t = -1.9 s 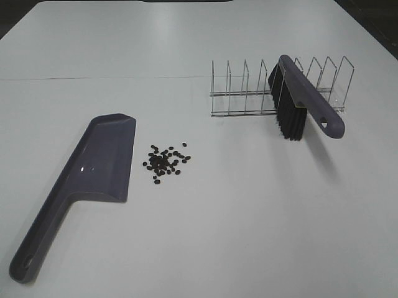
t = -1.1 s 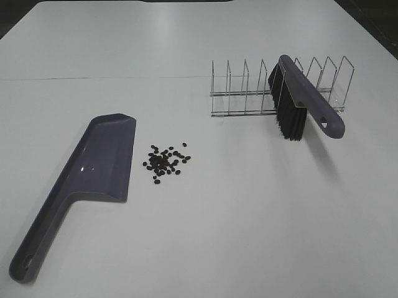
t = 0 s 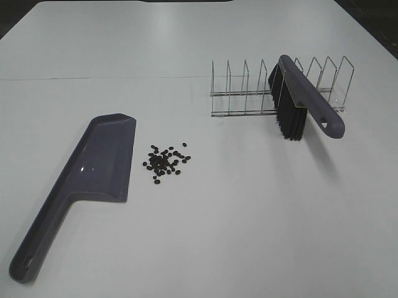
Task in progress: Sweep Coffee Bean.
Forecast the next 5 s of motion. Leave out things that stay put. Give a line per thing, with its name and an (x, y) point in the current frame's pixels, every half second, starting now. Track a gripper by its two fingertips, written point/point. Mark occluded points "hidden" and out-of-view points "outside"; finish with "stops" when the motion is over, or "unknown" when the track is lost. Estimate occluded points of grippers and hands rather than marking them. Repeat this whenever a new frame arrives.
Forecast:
left gripper: outside outside outside outside outside outside (19, 209)/(0, 204) (62, 214)/(0, 206) (73, 216)/(18, 212) (78, 217)/(30, 213) (67, 214)/(40, 210)

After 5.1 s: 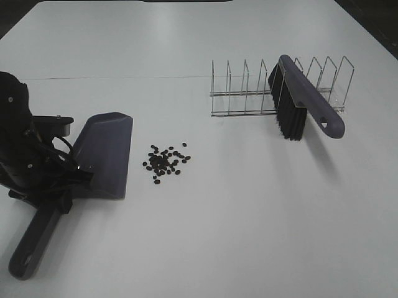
gray dustpan: (80, 180) (75, 184) (66, 180) (64, 172) stops
left gripper: (65, 214)/(41, 209) (58, 217)/(34, 212) (45, 211)/(18, 205) (45, 202)/(17, 197) stops
right gripper: outside outside outside outside outside (342, 105)/(385, 112) (276, 77)/(332, 83) (275, 92)/(324, 92) (273, 109)/(321, 104) stops

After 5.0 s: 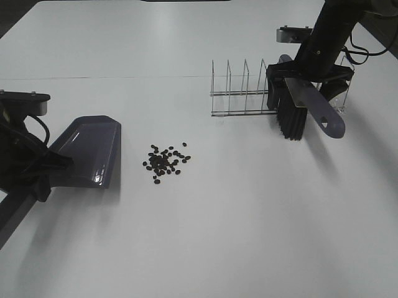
gray dustpan: (63, 173) (63, 173) (63, 173) (62, 174) (64, 184) (68, 191) (75, 199) (85, 194) (88, 192) stops
gray brush with black bristles: (300, 101) (300, 101) (302, 100) (317, 78) (338, 64) (324, 70) (320, 68) (310, 83) (289, 118) (280, 142) (265, 155)
left gripper: (43, 202)/(15, 196) (43, 202)/(15, 196) (43, 202)/(15, 196) (44, 202)/(16, 197) (46, 214)/(19, 208) (50, 223)/(24, 217) (58, 235)/(32, 228) (70, 231)/(45, 224) (74, 228)/(49, 222) stops
right gripper: (271, 109)/(320, 104) (290, 108)/(313, 101) (291, 107)/(313, 101) (302, 87)/(326, 80) (320, 77)/(348, 68) (304, 85)/(334, 76) (298, 82)/(329, 73) (289, 96)/(317, 88) (270, 130)/(295, 120) (263, 153)/(286, 144) (250, 166)/(272, 156)

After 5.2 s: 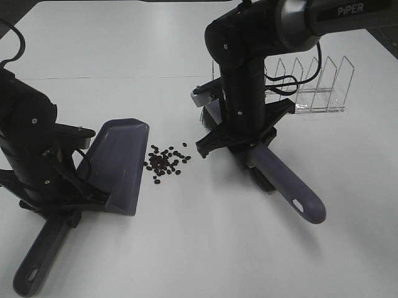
gray brush with black bristles: (257, 159) (206, 171) (163, 161) (137, 147) (177, 120) (199, 112) (187, 141) (174, 170) (158, 155) (141, 118) (184, 98)
dark coffee beans: (164, 162) (163, 163) hidden hidden hidden (112, 169) (111, 169) (110, 170) (108, 174) (105, 179) (105, 181)
left gripper: (74, 228)/(50, 222) (75, 227)/(51, 220) (77, 227)/(52, 221) (78, 227)/(54, 221) (79, 227)/(54, 221) (79, 227)/(55, 221) (80, 228)/(56, 222) (81, 228)/(57, 222) stops
right gripper: (243, 169)/(264, 160) (190, 183)/(213, 176) (147, 168)/(171, 163) (121, 150)/(146, 147) (163, 130)/(186, 124) (186, 127)/(209, 118) (171, 154)/(194, 146) (157, 182)/(180, 173) (143, 169)/(167, 160) (129, 135)/(154, 127) (169, 114)/(197, 105)

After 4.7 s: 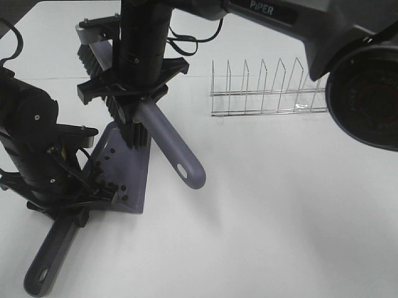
gray dustpan: (96, 191) (98, 190) (99, 190) (99, 189) (99, 189) (99, 189) (99, 189) (99, 189) (99, 189) (99, 189) (102, 179)
gray brush with black bristles: (136, 106) (208, 94) (287, 118) (338, 142) (326, 130) (315, 119) (310, 110) (305, 104) (300, 103) stops
left gripper: (83, 227)/(58, 222) (85, 227)/(60, 221) (86, 227)/(62, 221) (87, 227)/(62, 222) (87, 227)/(63, 222) (87, 227)/(63, 222) (87, 227)/(63, 222) (87, 227)/(63, 222) (87, 227)/(63, 222) (87, 227)/(63, 222) (91, 216)/(66, 212)
right gripper: (124, 124)/(150, 115) (191, 108)/(221, 99) (274, 133)/(304, 125) (329, 158)/(356, 150) (315, 143)/(340, 136) (301, 127)/(323, 122) (296, 119)/(318, 115) (292, 109)/(315, 105) (286, 92)/(312, 91) (289, 60)/(319, 61) (293, 28)/(324, 32)

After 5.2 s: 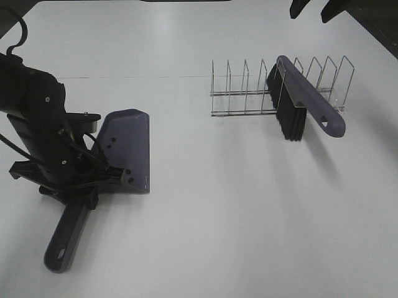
left gripper: (93, 209)/(68, 206) (93, 208)/(67, 204) (98, 195)/(53, 189) (95, 151)/(51, 147) outside outside outside outside outside outside outside
right gripper: (293, 18)/(324, 22) (298, 2)/(331, 7) outside outside outside outside outside outside outside outside outside

